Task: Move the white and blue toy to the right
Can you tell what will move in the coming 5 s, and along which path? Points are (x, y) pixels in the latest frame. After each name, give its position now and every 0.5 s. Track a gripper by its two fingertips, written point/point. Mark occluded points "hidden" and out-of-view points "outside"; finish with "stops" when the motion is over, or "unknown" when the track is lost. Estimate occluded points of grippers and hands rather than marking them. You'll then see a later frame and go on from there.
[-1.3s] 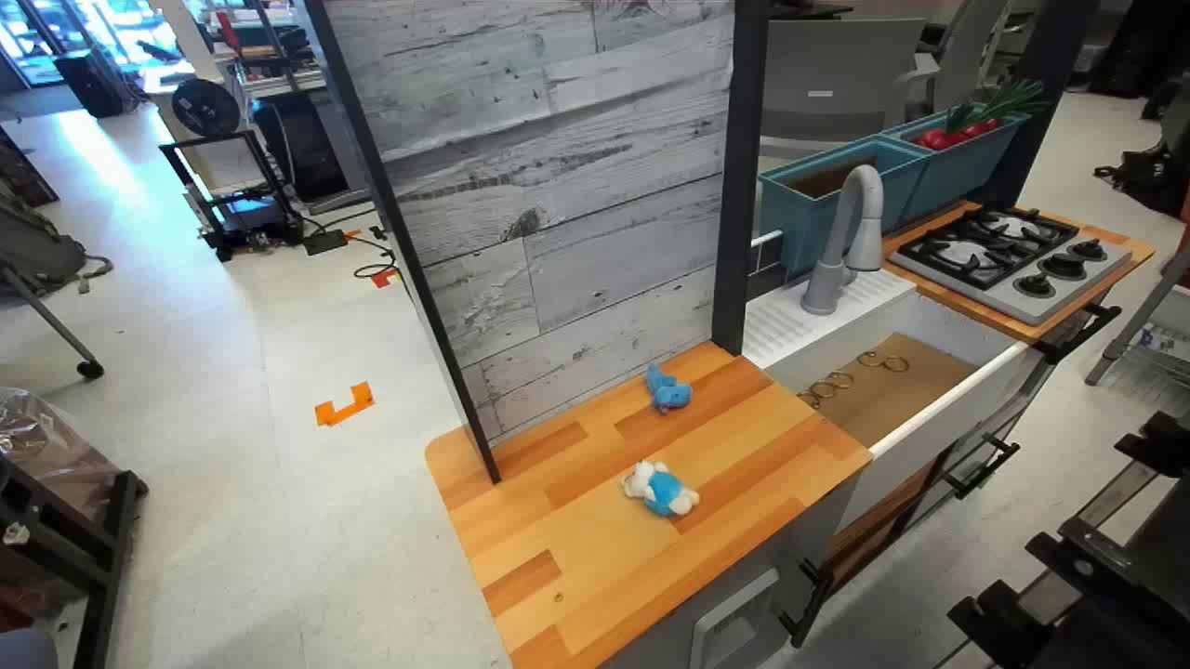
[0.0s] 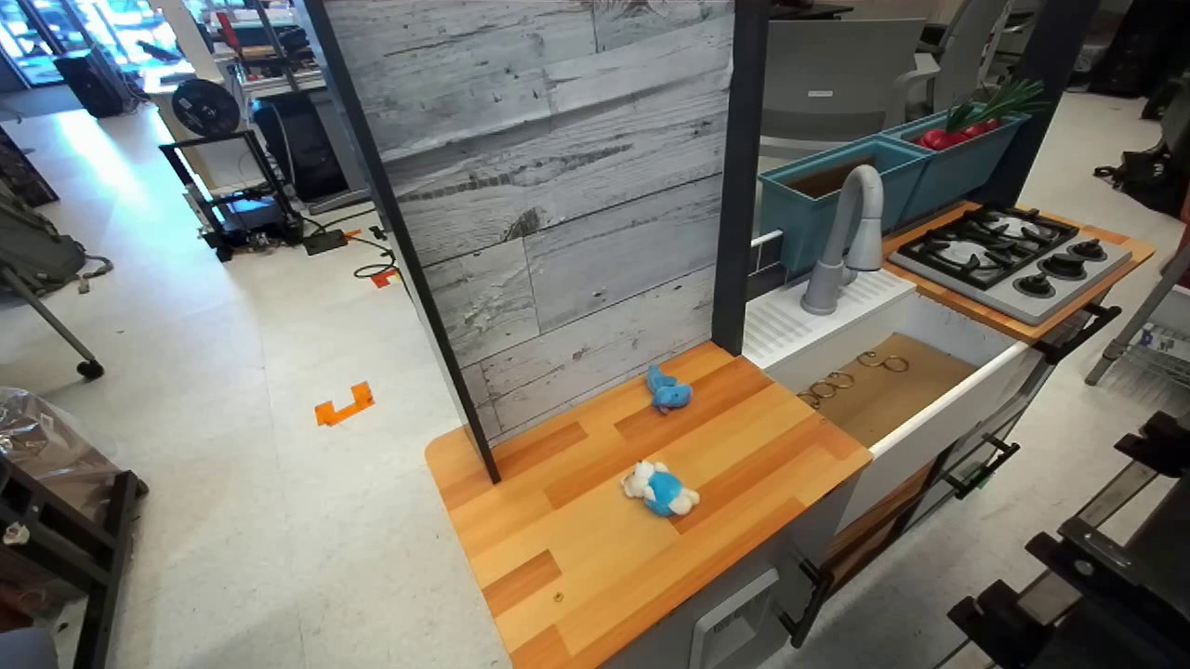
black robot gripper: outside outside outside outside outside outside (892, 396)/(971, 359) (798, 451)/(870, 409) (734, 497)/(792, 443) (672, 523)/(722, 462) (647, 528)/(684, 481)

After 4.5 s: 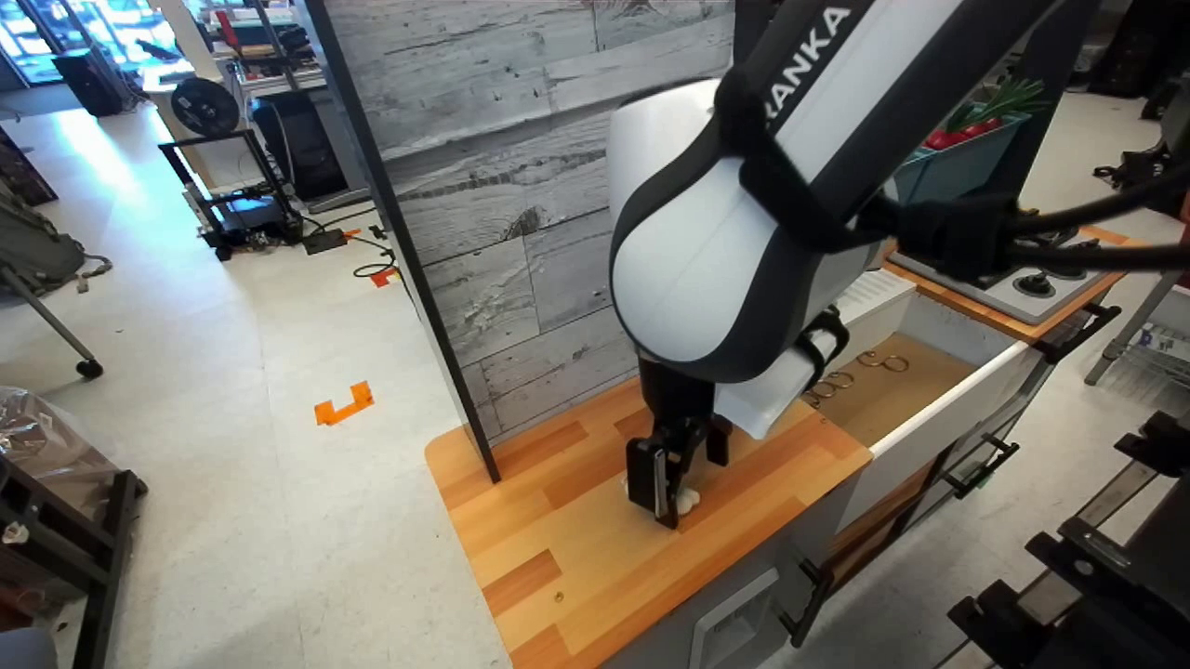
white and blue plush toy: (660, 489) (660, 489) (659, 489) (685, 471) (763, 424) (818, 404) (841, 417) (842, 431) (820, 432) stops
black robot gripper: (667, 524)/(718, 463) (647, 527)/(684, 481) (653, 514)/(674, 485) (683, 488)/(695, 469) (760, 441)/(775, 422) (813, 419)/(829, 402) (836, 432)/(851, 415) (836, 445)/(851, 429) (806, 451)/(836, 427) (784, 443)/(840, 414) (804, 400)/(879, 373)

